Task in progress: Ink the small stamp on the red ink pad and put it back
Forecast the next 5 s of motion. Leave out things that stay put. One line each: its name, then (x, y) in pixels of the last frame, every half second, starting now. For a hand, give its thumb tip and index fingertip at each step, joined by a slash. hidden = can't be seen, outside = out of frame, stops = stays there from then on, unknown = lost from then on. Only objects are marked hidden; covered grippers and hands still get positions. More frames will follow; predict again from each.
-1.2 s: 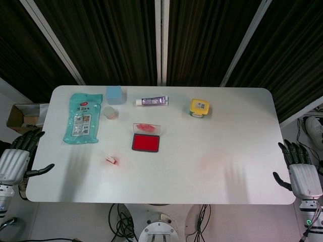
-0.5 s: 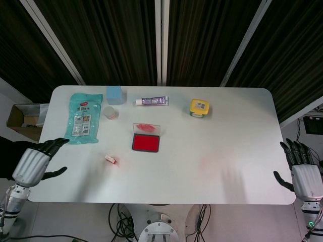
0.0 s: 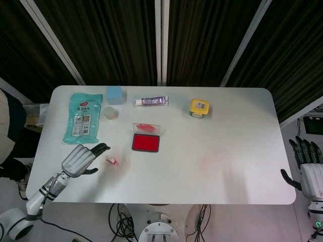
small white stamp with red tip: (111, 160) (111, 160) (111, 160) (111, 160) (117, 156) (126, 151) (148, 142) (148, 141) (147, 141) (132, 142) (111, 153)
left robot hand: (98, 169)/(110, 148) (107, 167)/(117, 153) (109, 164)/(115, 155) (110, 162)/(114, 156) (116, 159)/(119, 153) (125, 154)/(128, 148) (149, 145)/(152, 138) (148, 144)/(152, 138) (147, 144)/(151, 138) (132, 146)/(135, 139) (110, 155)/(112, 149)

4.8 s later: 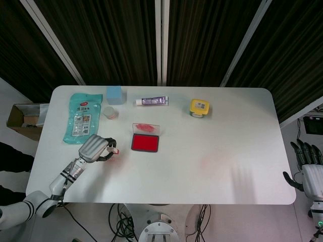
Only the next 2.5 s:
small white stamp with red tip: (113, 150) (107, 157) (108, 158) stops
left robot hand: (113, 153)/(115, 147) (106, 159)/(107, 153) (107, 161)/(109, 155) (107, 161)/(110, 155) (106, 161)/(112, 153) (104, 163)/(113, 148)

